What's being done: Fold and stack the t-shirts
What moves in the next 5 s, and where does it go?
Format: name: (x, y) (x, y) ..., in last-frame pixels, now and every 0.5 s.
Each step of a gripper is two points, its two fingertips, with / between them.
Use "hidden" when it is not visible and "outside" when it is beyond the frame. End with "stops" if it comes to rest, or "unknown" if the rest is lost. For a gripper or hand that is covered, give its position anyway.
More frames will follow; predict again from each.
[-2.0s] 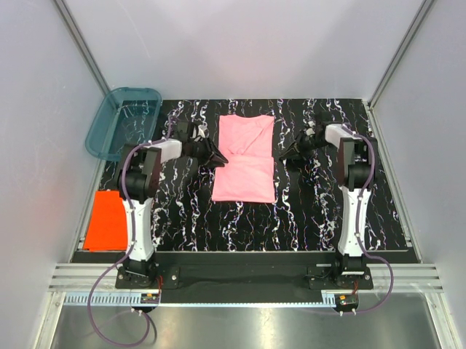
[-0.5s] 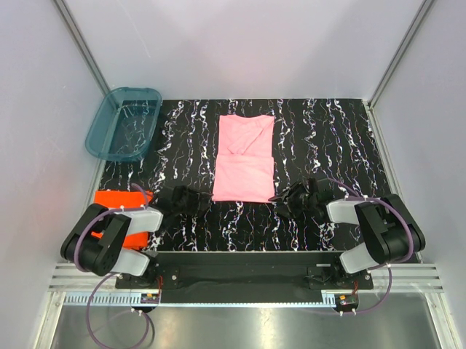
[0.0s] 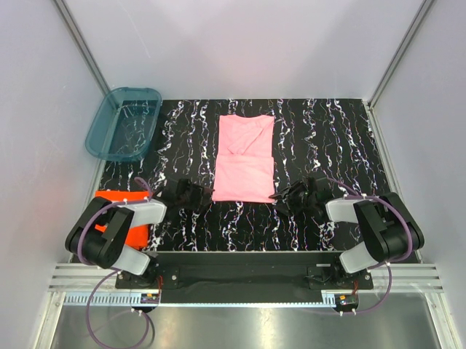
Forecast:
pink t-shirt: (245, 159) (245, 159) (245, 159) (245, 163) (246, 178) (251, 197) (251, 196) (250, 185) (248, 180) stops
robot's left gripper: (211, 201)/(213, 191) (212, 205)/(214, 194) (214, 203)/(215, 196) (215, 199)/(215, 199) (218, 228)/(218, 228) (224, 250)/(224, 250) (228, 218)/(228, 218) (218, 168)/(218, 168) (216, 156)/(216, 156) (218, 152)/(219, 151) (215, 146)/(221, 142)
robot's right gripper: (270, 197)/(274, 206) (269, 196)/(272, 204) (269, 197)/(271, 203) (270, 201)/(270, 201) (280, 218)/(280, 218) (292, 242)/(292, 242) (294, 235)/(294, 235) (283, 175)/(283, 175) (279, 159)/(279, 159) (278, 151)/(280, 153) (283, 149)/(291, 157)

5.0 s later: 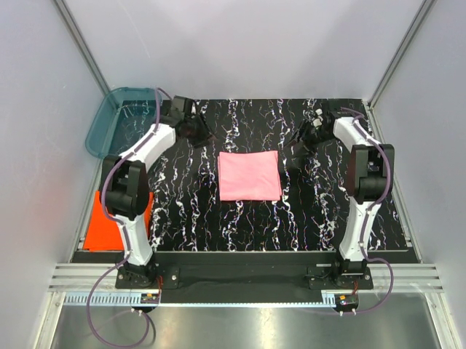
pink t-shirt: (250, 177) (250, 177) (250, 177) (250, 177) (246, 183) (242, 188) stops
robot's left gripper: (211, 144)/(218, 140) (234, 154)/(237, 151) (220, 153)/(226, 148) (240, 178)/(242, 176) (230, 199)/(232, 198) (237, 201)/(240, 200) (227, 212)/(231, 210) (220, 214)/(224, 212) (224, 179)/(229, 177) (215, 168)/(219, 164) (199, 161)/(205, 156)
robot's right gripper: (284, 148)/(292, 156) (268, 151)/(268, 151) (276, 146)/(277, 148) (252, 174)/(254, 175) (269, 193)/(269, 193) (250, 191)/(250, 191) (261, 208)/(261, 208) (245, 207)/(245, 207) (253, 181)/(253, 181) (270, 161)/(270, 161) (276, 152)/(287, 158)

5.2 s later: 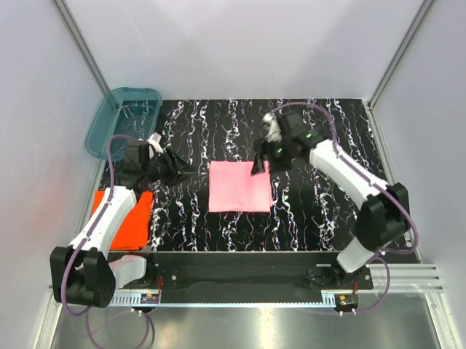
pink t-shirt: (240, 187) (240, 187) (240, 187) (240, 187) (240, 188) (240, 189) (240, 190) (240, 190) (214, 188) (186, 185) (158, 182)
robot's left gripper: (189, 176)/(196, 170) (176, 189)/(183, 179) (171, 199)/(178, 186) (171, 204)/(180, 186) (177, 195)/(188, 177) (199, 197)/(209, 178) (213, 195)/(221, 177) (218, 184)/(218, 184) (190, 181)/(190, 181) (155, 173)/(155, 173) (135, 165)/(135, 165)
robot's right gripper: (253, 174)/(269, 172) (235, 224)/(241, 203) (225, 217)/(225, 206) (221, 211)/(221, 207) (222, 209)/(222, 209) (229, 200)/(229, 200) (232, 194)/(232, 194) (236, 197)/(236, 197) (253, 207)/(262, 192) (267, 209)/(278, 194) (271, 211)/(282, 195)

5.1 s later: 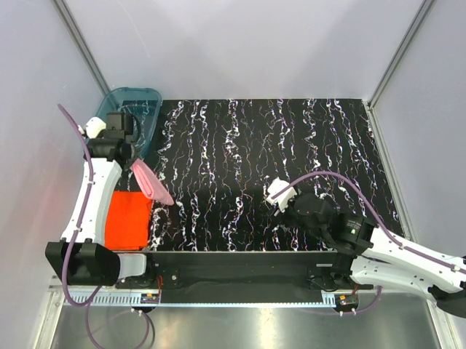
pink t-shirt: (151, 182) (130, 183) (131, 178) (131, 175) (124, 178) (122, 188) (122, 200) (118, 210) (115, 216) stops
robot's left gripper: (128, 160)/(128, 160) (108, 158)/(108, 158) (115, 152)/(115, 152) (108, 155)/(108, 155) (99, 160)/(99, 160) (97, 175)/(97, 174) (92, 189)/(92, 189) (93, 215)/(93, 214) (88, 240)/(95, 216) (135, 205)/(148, 196) (144, 199)/(156, 198)
robot's right gripper: (273, 211)/(284, 196) (275, 211)/(286, 196) (273, 212)/(285, 197) (273, 212)/(285, 197) (268, 213)/(280, 197) (268, 211)/(280, 196) (267, 213)/(279, 197) (252, 224)/(263, 208) (231, 229)/(244, 216) (239, 230)/(254, 221) (247, 225)/(264, 217)

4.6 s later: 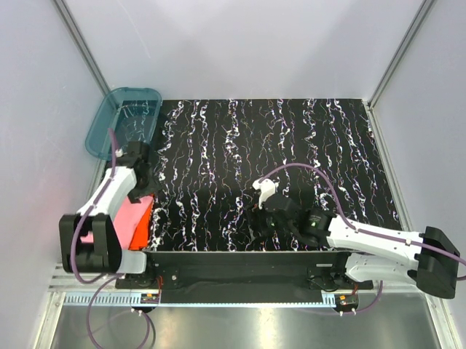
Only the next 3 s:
robot's left gripper: (141, 201)/(155, 194) (144, 199)/(155, 198) (145, 196)/(151, 196) (146, 196)/(151, 196) (149, 191)/(149, 191) (147, 186)/(155, 186) (190, 191)/(213, 185)
robot's right gripper: (241, 228)/(256, 219) (248, 225)/(264, 217) (248, 225)/(265, 217) (249, 225)/(266, 216) (249, 225)/(266, 216) (249, 225)/(267, 217) (258, 227)/(275, 225)

